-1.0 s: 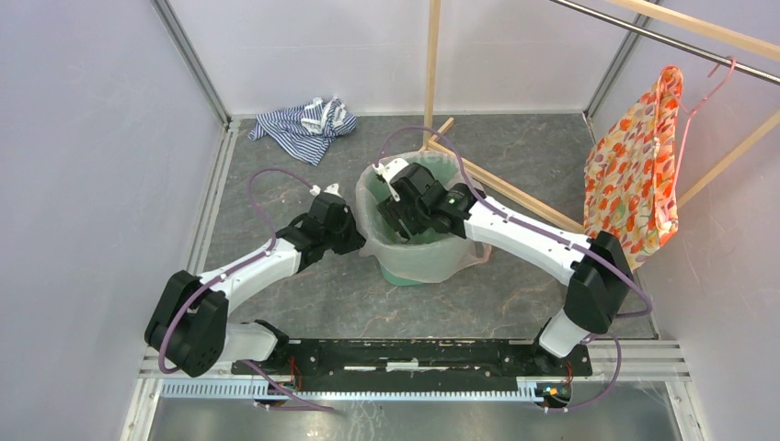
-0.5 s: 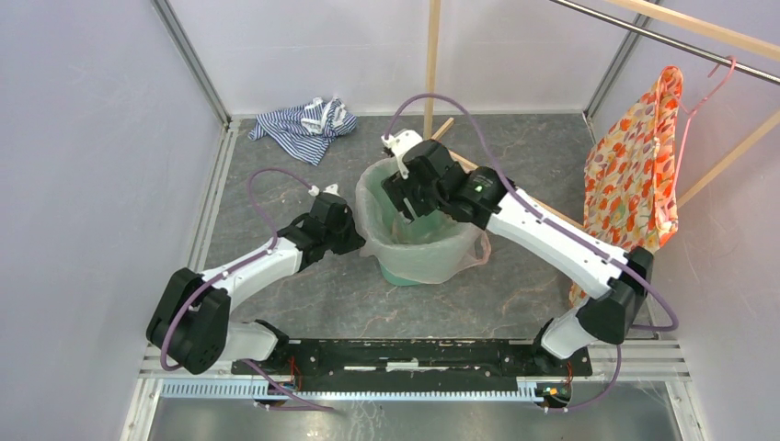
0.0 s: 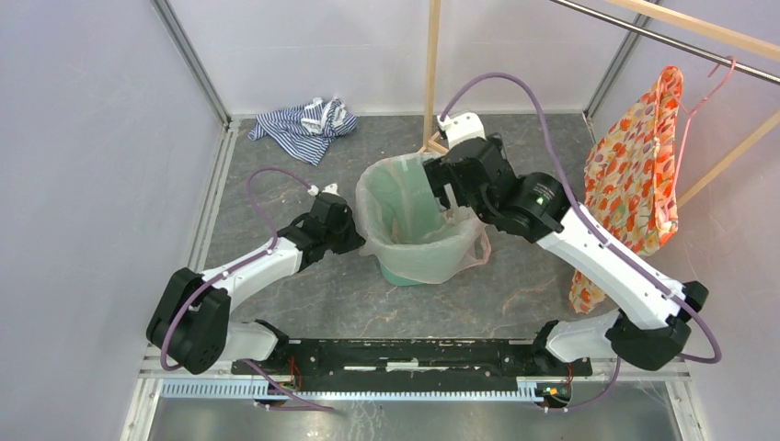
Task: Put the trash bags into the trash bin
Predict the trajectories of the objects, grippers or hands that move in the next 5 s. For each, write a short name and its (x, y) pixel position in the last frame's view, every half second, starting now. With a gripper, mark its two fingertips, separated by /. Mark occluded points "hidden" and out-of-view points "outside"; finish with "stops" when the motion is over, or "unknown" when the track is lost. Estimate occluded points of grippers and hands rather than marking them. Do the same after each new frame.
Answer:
robot's right gripper: (442, 186)/(482, 170) (448, 208)/(479, 199) (442, 207)/(472, 199) (443, 199)/(481, 190) (485, 217)/(516, 214) (488, 247)/(508, 248) (486, 244)/(500, 246) (482, 239)/(497, 240) (478, 245)/(478, 245) (460, 250)/(460, 250) (459, 248)/(462, 248)

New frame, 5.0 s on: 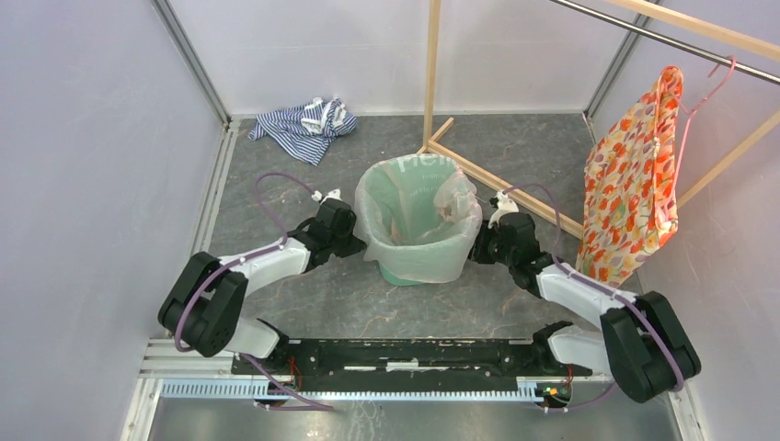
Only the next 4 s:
robot's left gripper: (365, 244)/(365, 244) (359, 243)/(362, 242) (351, 243)/(360, 240) (346, 255)/(356, 251) (336, 242)/(348, 237) (326, 194)/(351, 187) (323, 175)/(356, 171) stops
robot's right gripper: (460, 247)/(465, 247) (471, 247)/(485, 248) (476, 242)/(495, 242) (479, 242)/(498, 242) (485, 215)/(513, 215) (487, 172)/(526, 168) stops

